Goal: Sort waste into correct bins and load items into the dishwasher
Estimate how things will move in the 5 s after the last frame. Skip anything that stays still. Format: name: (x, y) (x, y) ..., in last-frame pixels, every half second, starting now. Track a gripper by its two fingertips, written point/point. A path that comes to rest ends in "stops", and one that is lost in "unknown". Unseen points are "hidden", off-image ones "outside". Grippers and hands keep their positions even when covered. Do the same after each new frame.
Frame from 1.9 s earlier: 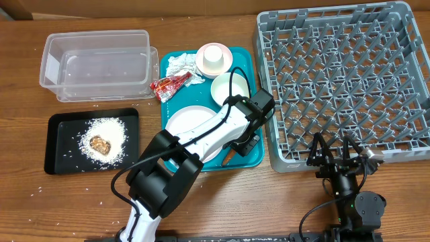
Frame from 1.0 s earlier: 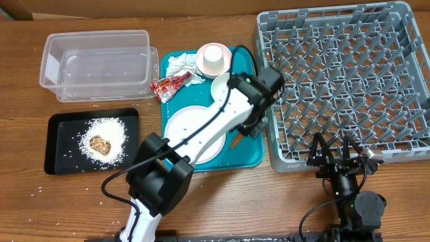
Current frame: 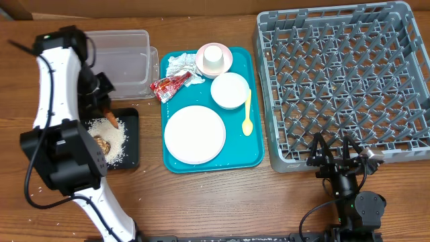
orange carrot: (107, 112) (93, 133) (97, 129) (98, 128) hidden (98, 128) stops
robot's left gripper: (106, 112)/(108, 110) (90, 136)/(94, 130) (93, 135)/(101, 123) (71, 112)/(85, 90) (129, 86)/(157, 74) (180, 81)/(214, 85) (193, 82)/(222, 86) (164, 87)/(196, 90) (168, 57)/(202, 61) (178, 42)/(210, 50) (176, 47)/(202, 63)

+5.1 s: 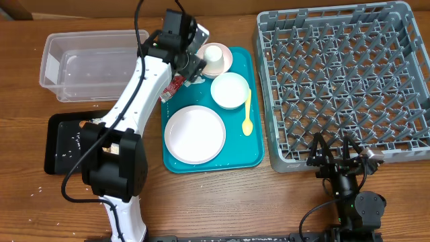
red wrapper: (169, 86) (169, 86) (169, 86) (169, 86) (169, 86) (170, 87) (173, 92) (178, 95) hidden (102, 76) (114, 76)
robot's left gripper: (175, 53)/(196, 68) (170, 64)/(190, 83) (167, 63)/(186, 81) (174, 71)/(189, 85) (181, 74)/(193, 87) (183, 74)/(190, 82) (187, 78)/(187, 78) (193, 75)/(193, 75) (157, 41)/(157, 41) (77, 59)/(104, 42) (138, 51)/(161, 43)

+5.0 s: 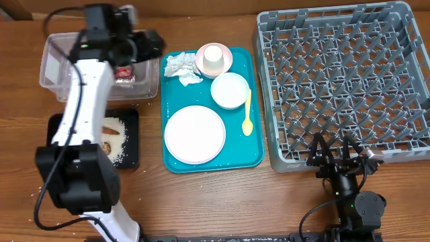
crumpled white napkin: (180, 65) hidden (182, 65) (182, 65) (182, 65) hidden hidden (175, 42) (119, 65) (94, 75) (93, 77)
robot's left gripper: (138, 51)/(161, 43) (180, 56)/(201, 69) (162, 59)/(178, 71) (167, 65)/(178, 72) (168, 67)/(178, 74) (173, 69)/(173, 70) (188, 57)/(188, 57) (148, 45)/(148, 45) (84, 66)/(92, 61) (105, 64)/(133, 47) (169, 42)/(199, 55)

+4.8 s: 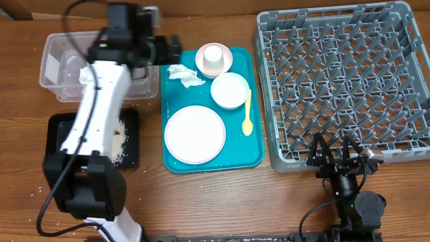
crumpled white napkin: (186, 76) (186, 76) (186, 76) (186, 76) hidden (119, 65) (101, 69) stops
robot's left gripper: (155, 49)/(186, 49) (170, 57)/(191, 79) (177, 70)/(186, 85) (181, 74)/(181, 74) (176, 48)/(177, 48) (107, 44)/(111, 43) (94, 62)/(124, 47) (71, 89)/(86, 58) stops
robot's right gripper: (317, 133)/(345, 136) (317, 133)/(345, 136) (317, 133)/(345, 136) (317, 133)/(345, 136) (317, 133)/(345, 136) (317, 133)/(345, 136) (317, 133)/(345, 136) (317, 133)/(346, 136) (311, 140)/(313, 135) (325, 125)/(341, 114) (259, 77)/(294, 73)

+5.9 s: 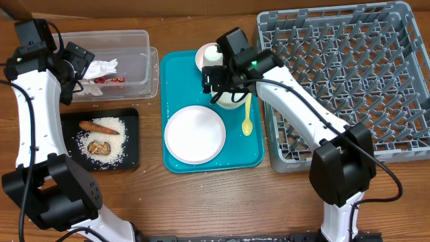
white bowl: (230, 91) (230, 91) (230, 91) (230, 91) (229, 88) (228, 86) (297, 43) (361, 19) (350, 23) (346, 36) (350, 47)
robot's right gripper: (204, 84)/(233, 84) (202, 80)/(225, 80) (207, 87)/(224, 87) (209, 90)/(221, 90) (207, 93)/(216, 93) (212, 82)/(212, 82) (296, 8)/(296, 8) outside (354, 8)/(354, 8) (351, 23)/(351, 23) (372, 26)/(372, 29)

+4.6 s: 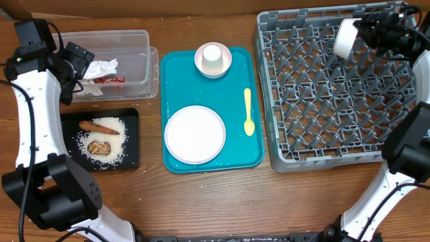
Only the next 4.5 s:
white bowl: (345, 38) (351, 49) (356, 60) (358, 64) stops
small white cup: (212, 58) (212, 58) (212, 58) (212, 58) (212, 58) (212, 58) (212, 58) (217, 52) (293, 41) (429, 38)
robot's right gripper: (354, 23)/(354, 23) (389, 30)/(388, 40) (423, 23)/(429, 49) (284, 42)/(310, 54) (202, 52)/(236, 51) (193, 43)/(223, 40) (200, 53)/(224, 51) (205, 53)/(222, 52) outside outside

